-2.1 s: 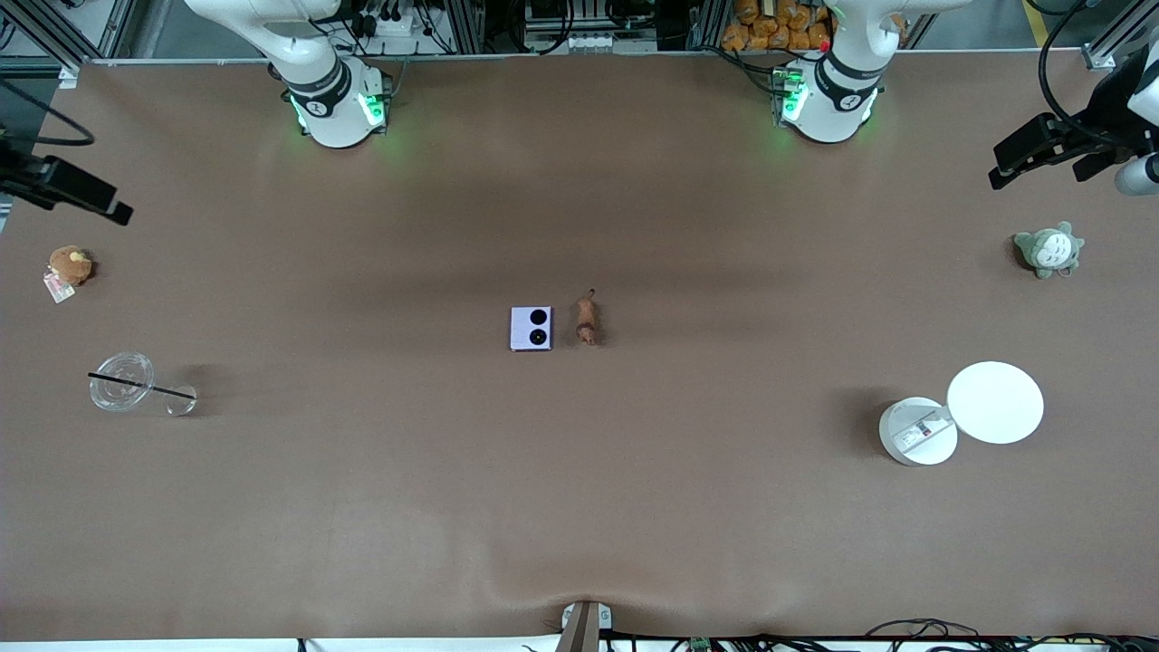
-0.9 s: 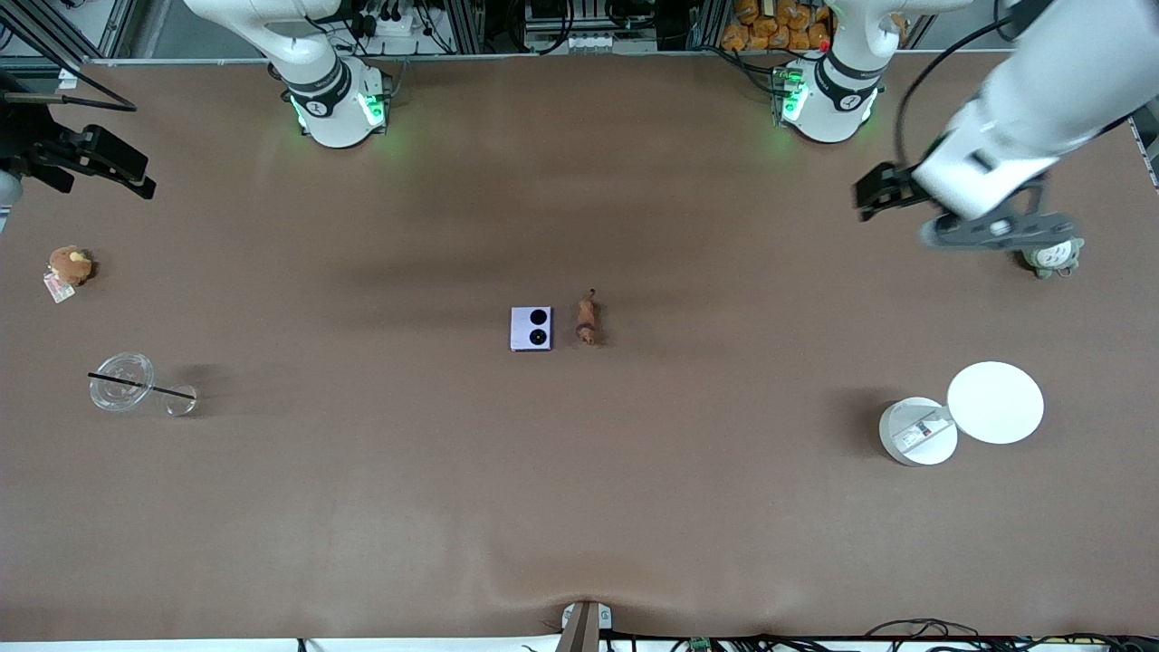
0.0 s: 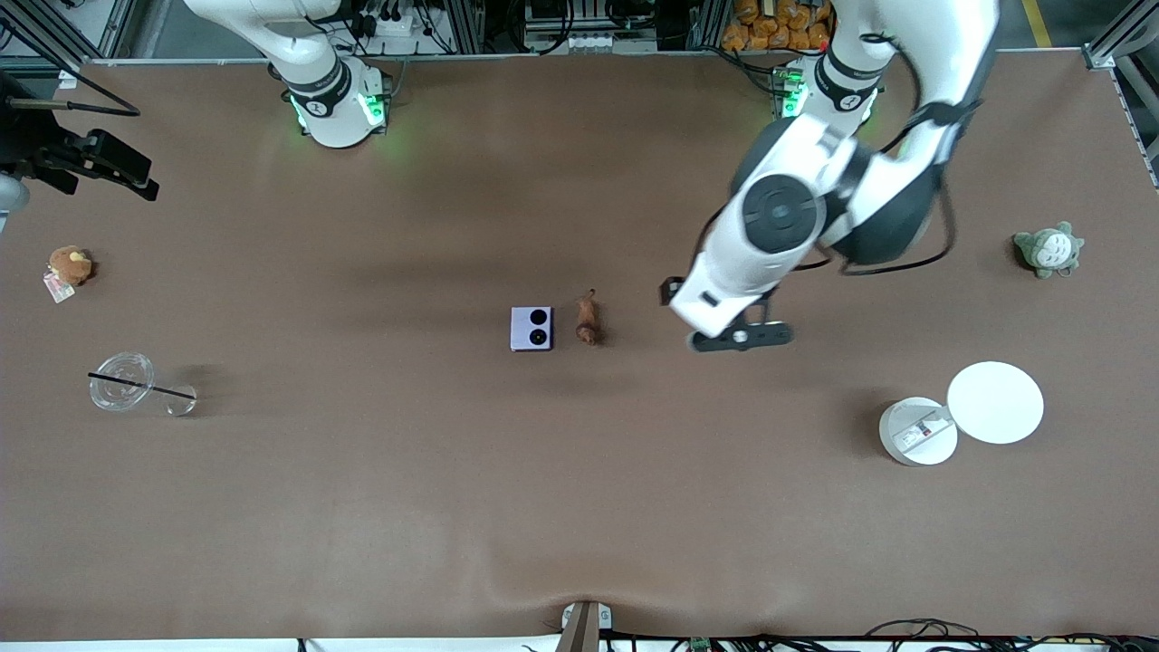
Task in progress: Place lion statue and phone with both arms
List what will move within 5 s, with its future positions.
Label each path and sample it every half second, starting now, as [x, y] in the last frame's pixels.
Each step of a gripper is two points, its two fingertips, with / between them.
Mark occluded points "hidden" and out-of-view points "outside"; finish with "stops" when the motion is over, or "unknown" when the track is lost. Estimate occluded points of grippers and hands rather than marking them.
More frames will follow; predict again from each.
brown lion statue: [587, 319] [587, 319] hidden hidden hidden hidden hidden hidden [847, 393] hidden [858, 418]
robot's left gripper: [680, 304]/[738, 298] [619, 314]/[672, 307] [588, 325]/[635, 319] [571, 327]/[606, 322] [574, 335]/[601, 332] [594, 349]/[613, 347] [683, 374]/[704, 375] [790, 402]/[810, 405] [828, 407]/[848, 409] [838, 427]/[857, 430] [842, 434]/[862, 438]
robot's right gripper: [83, 191]/[157, 196] [83, 191]/[157, 196] [83, 191]/[157, 196] [95, 197]/[167, 202] [145, 205]/[217, 204] [238, 235]/[303, 224] [366, 275]/[426, 270] [461, 317]/[514, 312] [495, 334]/[542, 329] [503, 333]/[548, 327] [511, 327]/[556, 320]

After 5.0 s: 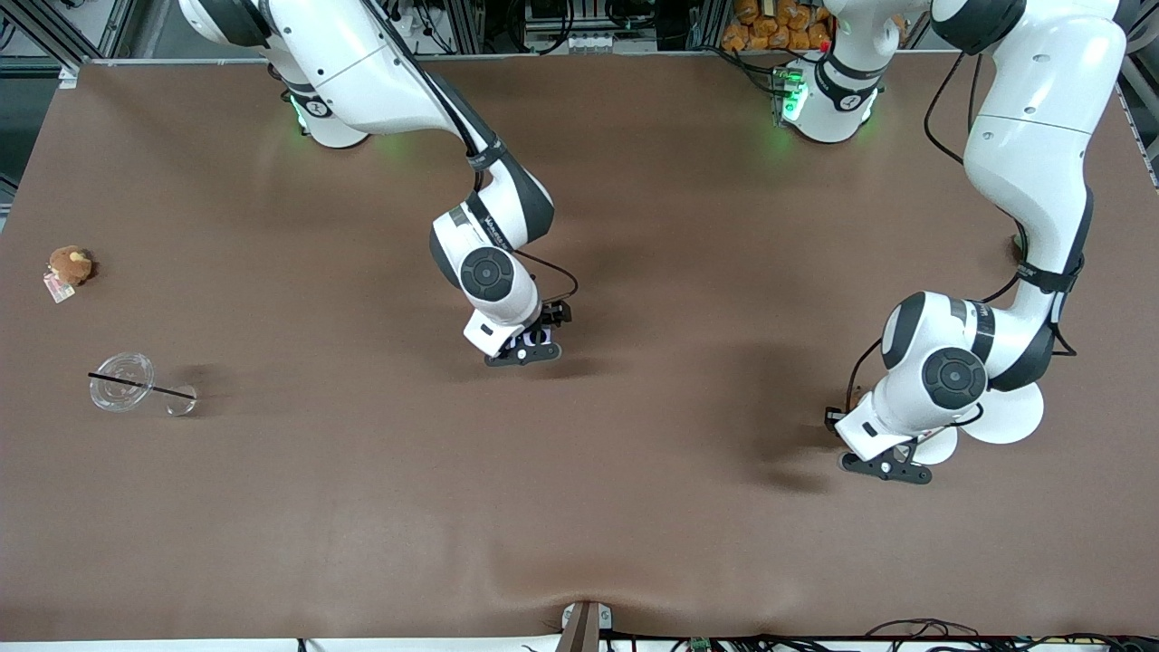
lavender flip phone: [531, 328] [531, 328] [524, 336] [512, 345] [411, 371] [320, 391] [276, 391] [262, 392] stops
robot's left gripper: [842, 434]/[862, 438] [840, 434]/[877, 441] [837, 421]/[894, 433] [848, 351]/[916, 358] [918, 275]/[996, 275] [977, 247]/[1058, 242] [1016, 230]/[1101, 221] [1032, 206]/[1116, 193] stops
robot's right gripper: [511, 327]/[556, 320] [506, 329]/[551, 322] [509, 325]/[553, 318] [493, 338]/[533, 337] [401, 377]/[444, 382] [295, 382]/[337, 389] [258, 383]/[297, 387] [243, 385]/[282, 388] [242, 386]/[283, 389] [225, 389]/[273, 389] [186, 395]/[244, 389]

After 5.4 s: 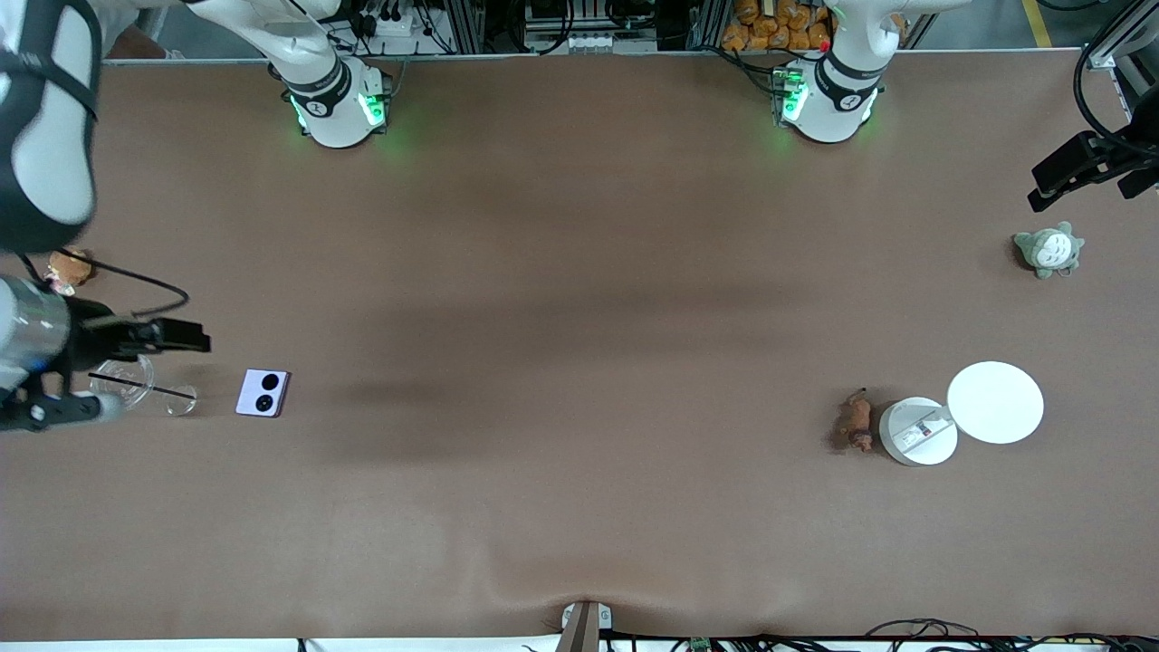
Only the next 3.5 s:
robot's left gripper: [1036, 207]/[1120, 193] [1038, 207]/[1122, 192] [1040, 206]/[1124, 192] [1039, 205]/[1122, 191] [1038, 205]/[1121, 190] [1038, 205]/[1121, 190] [1036, 202]/[1118, 187] [986, 203]/[1064, 193]
robot's right gripper: [145, 356]/[211, 346] [67, 226]/[147, 215] [87, 157]/[164, 149] [72, 185]/[151, 175] stops

